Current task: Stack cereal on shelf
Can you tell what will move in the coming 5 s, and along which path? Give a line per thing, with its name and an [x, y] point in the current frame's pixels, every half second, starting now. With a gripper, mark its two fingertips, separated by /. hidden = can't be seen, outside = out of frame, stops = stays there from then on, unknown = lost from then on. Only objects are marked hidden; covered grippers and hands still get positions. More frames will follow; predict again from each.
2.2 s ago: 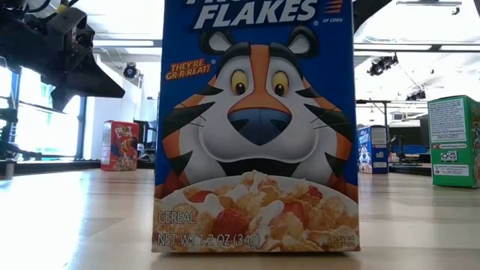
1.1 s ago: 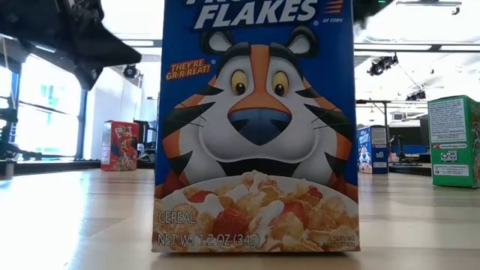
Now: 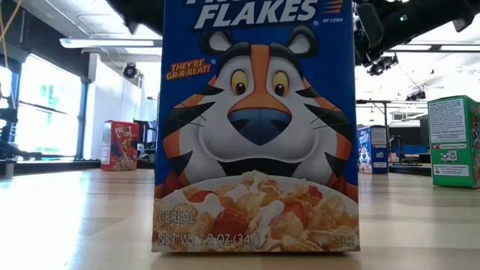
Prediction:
robot's left gripper: [257, 84]/[266, 75] [273, 105]/[290, 99] [272, 113]/[289, 109] [266, 108]/[283, 105] [270, 110]/[287, 105] [275, 112]/[293, 106] [270, 117]/[289, 113] [287, 108]/[302, 99] [276, 118]/[289, 111] [262, 118]/[269, 102] [254, 125]/[257, 111]
robot's right gripper: [316, 63]/[316, 63] [317, 66]/[317, 66] [317, 66]/[317, 66] [317, 66]/[317, 66] [317, 66]/[317, 66] [317, 66]/[317, 66] [317, 66]/[317, 66] [317, 66]/[317, 66] [317, 67]/[317, 67] [320, 66]/[320, 66] [320, 78]/[320, 78]

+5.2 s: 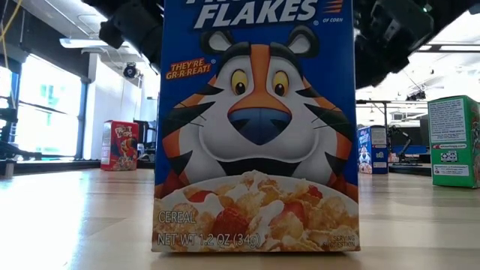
robot's left gripper: [247, 133]/[249, 129] [237, 148]/[237, 148] [250, 161]/[250, 161] [256, 151]/[256, 151] [264, 101]/[264, 100] [259, 96]/[259, 96] [257, 101]/[257, 101] [241, 83]/[241, 79] [266, 84]/[266, 70] [276, 114]/[278, 110] [277, 115]/[277, 113]
robot's right gripper: [327, 96]/[327, 96] [329, 149]/[329, 149] [324, 184]/[324, 184] [313, 179]/[313, 179] [305, 131]/[305, 131] [300, 104]/[300, 104] [306, 109]/[306, 111] [318, 102]/[319, 108] [321, 105]/[323, 110] [322, 101]/[322, 106] [321, 100]/[322, 106]

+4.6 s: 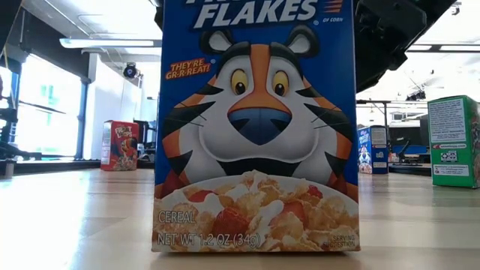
robot's left gripper: [276, 116]/[278, 113] [276, 109]/[274, 108] [227, 39]/[225, 36] [214, 52]/[215, 51] [219, 80]/[219, 81] [221, 80]/[221, 81] [221, 80]/[221, 80] [221, 70]/[222, 71] [206, 58]/[208, 59] [211, 87]/[211, 87] [222, 88]/[222, 88]
robot's right gripper: [321, 101]/[322, 106] [321, 100]/[322, 106] [319, 96]/[318, 102] [315, 91]/[313, 98] [315, 90]/[313, 98] [312, 86]/[311, 95] [312, 86]/[311, 95] [309, 87]/[308, 96] [310, 87]/[309, 97] [306, 94]/[304, 101] [299, 91]/[298, 97]

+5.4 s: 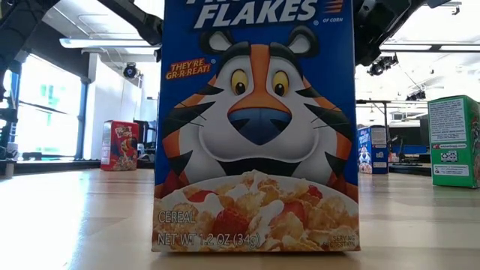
robot's left gripper: [225, 84]/[225, 84] [226, 80]/[226, 80] [221, 83]/[221, 83] [192, 87]/[193, 87] [207, 100]/[207, 99] [219, 90]/[219, 90] [224, 100]/[224, 100] [228, 92]/[228, 92] [209, 70]/[209, 70] [216, 49]/[216, 49] [231, 90]/[231, 90]
robot's right gripper: [299, 89]/[297, 95] [299, 87]/[297, 94] [297, 85]/[295, 92] [297, 86]/[294, 92] [296, 89]/[294, 95] [286, 96]/[286, 101] [285, 97]/[285, 101] [283, 93]/[282, 97] [275, 65]/[276, 69] [267, 58]/[267, 59] [262, 48]/[262, 48]

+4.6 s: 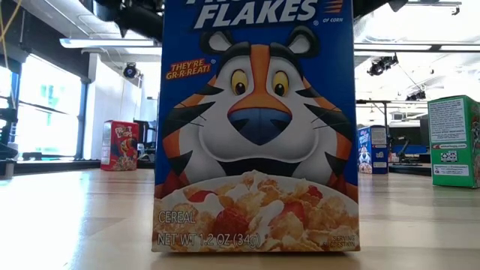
robot's left gripper: [220, 58]/[220, 58] [231, 93]/[232, 93] [224, 98]/[224, 98] [228, 96]/[228, 96] [232, 103]/[232, 103] [236, 99]/[236, 99] [231, 73]/[231, 73] [224, 66]/[224, 66] [223, 68]/[224, 68] [223, 72]/[223, 72] [229, 60]/[230, 60]
robot's right gripper: [264, 52]/[264, 52] [262, 48]/[262, 48] [262, 49]/[262, 49] [262, 49]/[262, 49] [262, 49]/[262, 49] [263, 51]/[263, 51] [267, 85]/[267, 85] [266, 99]/[266, 99] [265, 96]/[265, 96] [263, 80]/[263, 80] [308, 58]/[308, 58]

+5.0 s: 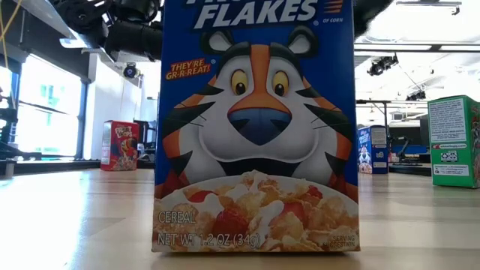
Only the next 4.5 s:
green cereal box: [457, 141] [457, 141] [457, 141] [457, 141] [429, 118] [381, 81] hidden hidden hidden hidden
robot's left gripper: [229, 60]/[230, 60] [231, 55]/[232, 54] [229, 63]/[229, 62] [228, 68]/[228, 68] [228, 67]/[228, 67] [216, 76]/[216, 76] [214, 82]/[214, 82] stops
robot's right gripper: [308, 58]/[308, 58] [447, 67]/[431, 74] [464, 88]/[423, 91] [474, 96]/[427, 96] outside/[439, 121] [453, 102]/[432, 102] [333, 56]/[325, 56] [308, 73]/[304, 72] [311, 76]/[308, 74] [309, 81]/[305, 78]

